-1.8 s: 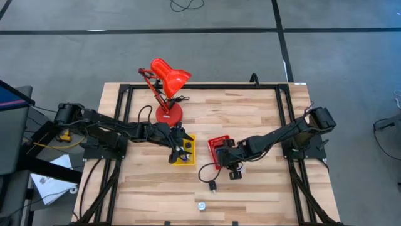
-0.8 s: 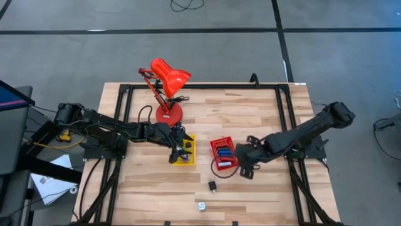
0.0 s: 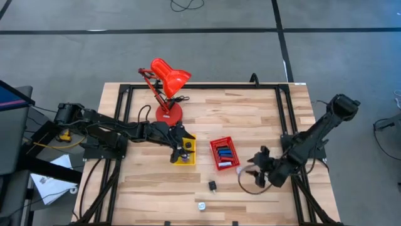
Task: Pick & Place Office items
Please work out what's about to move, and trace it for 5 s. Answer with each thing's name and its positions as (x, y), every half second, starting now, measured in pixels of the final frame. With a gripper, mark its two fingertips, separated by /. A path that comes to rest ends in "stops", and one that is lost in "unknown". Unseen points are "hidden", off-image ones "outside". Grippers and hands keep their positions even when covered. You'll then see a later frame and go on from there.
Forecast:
small pink bottle with white cap: (239, 170) (239, 170) (239, 170) (239, 170) (240, 170) (236, 167) (223, 163) (205, 165) (193, 166) (190, 165) (189, 165)
robot's left gripper: (195, 139)/(194, 152) (197, 138)/(196, 151) (199, 136)/(198, 149) (199, 135)/(198, 148) (199, 135)/(198, 148) (199, 135)/(198, 148) (199, 140)/(196, 154) (198, 148)/(193, 161) (196, 157)/(189, 170) (195, 159)/(188, 170) (193, 162)/(189, 169)
robot's right gripper: (246, 171)/(248, 161) (243, 173)/(245, 163) (240, 177)/(241, 167) (239, 172)/(241, 165) (239, 172)/(240, 168) (242, 172)/(242, 169) (226, 166)/(225, 163) (207, 170)/(206, 167) (196, 168)/(196, 166) stops

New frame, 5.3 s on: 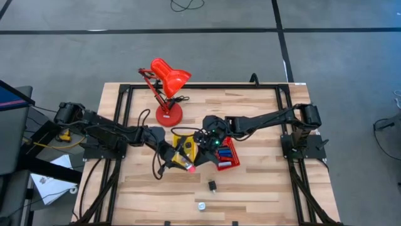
small pink bottle with white cap: (189, 166) (188, 161) (186, 156) (185, 148) (187, 142) stops
robot's left gripper: (192, 164)/(189, 169) (191, 163)/(187, 168) (186, 154)/(185, 160) (187, 142)/(186, 148) (188, 137)/(188, 143) (188, 136)/(188, 142) (188, 135)/(189, 140) (187, 137)/(187, 143) stops
robot's right gripper: (194, 166)/(194, 164) (202, 158)/(201, 157) (215, 151)/(215, 150) (214, 149)/(214, 148) (217, 151)/(216, 150) (223, 152)/(222, 151) stops

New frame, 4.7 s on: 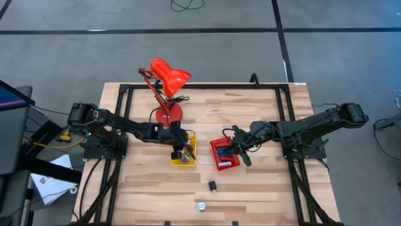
robot's left gripper: (187, 139)/(188, 144) (187, 139)/(188, 146) (189, 136)/(189, 144) (194, 146)/(193, 156) stops
robot's right gripper: (223, 153)/(223, 152) (223, 153)/(223, 152) (222, 153)/(222, 152) (226, 162)/(226, 161) (225, 181)/(226, 180) (222, 197)/(225, 192) (213, 201)/(219, 192) (214, 195)/(221, 186) (213, 196)/(219, 188) (211, 193)/(217, 184) (206, 191)/(212, 181)

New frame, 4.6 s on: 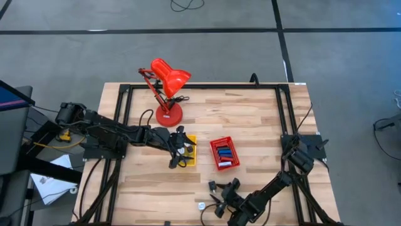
black plug adapter: (212, 186) (211, 186) (210, 186) (211, 187) (212, 177) (206, 158) (199, 153) (199, 151) (199, 153) (199, 157) (199, 158)
robot's left gripper: (196, 145)/(194, 158) (196, 145)/(194, 158) (196, 145)/(194, 158) (196, 145)/(194, 158) (195, 148)/(193, 160) (196, 145)/(194, 158) (200, 146)/(198, 159) (201, 146)/(200, 157) (200, 147)/(200, 153) (200, 152)/(199, 158) (202, 156)/(199, 163)
robot's right gripper: (210, 192)/(216, 183) (207, 191)/(213, 181) (208, 191)/(213, 182) (209, 190)/(212, 185) (217, 184)/(220, 178) (208, 162)/(211, 156) (202, 155)/(203, 149) (201, 154)/(203, 148) (201, 155)/(202, 148) (213, 156)/(215, 145) (212, 158)/(213, 148)

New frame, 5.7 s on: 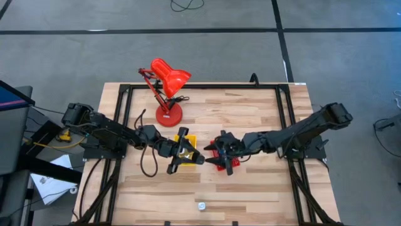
robot's right gripper: (205, 161)/(204, 150) (201, 166)/(198, 155) (201, 164)/(198, 153) (202, 167)/(199, 155) (202, 167)/(199, 156) (202, 169)/(199, 157) (201, 168)/(199, 156) (199, 161)/(197, 149) (200, 165)/(197, 149) (200, 166)/(198, 150) (199, 163)/(197, 149)

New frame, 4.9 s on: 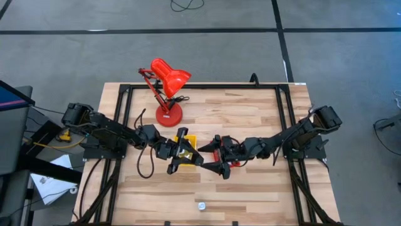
black plug adapter: (198, 160) (199, 159) (199, 160) (198, 159) (197, 158) (198, 145) (199, 135) (200, 132) stops
robot's left gripper: (199, 156)/(197, 163) (200, 155)/(197, 163) (200, 156)/(198, 164) (200, 154)/(198, 163) (201, 153)/(197, 164) (195, 141)/(191, 158) (192, 123)/(194, 138) (195, 122)/(197, 135) (204, 125)/(203, 135) (201, 125)/(201, 133) (200, 128)/(200, 133)
robot's right gripper: (200, 164)/(198, 150) (199, 163)/(196, 152) (199, 162)/(197, 156) (198, 162)/(197, 156) (198, 162)/(197, 156) (197, 153)/(198, 148) (200, 132)/(204, 128) (202, 130)/(206, 126) (200, 134)/(204, 130) stops

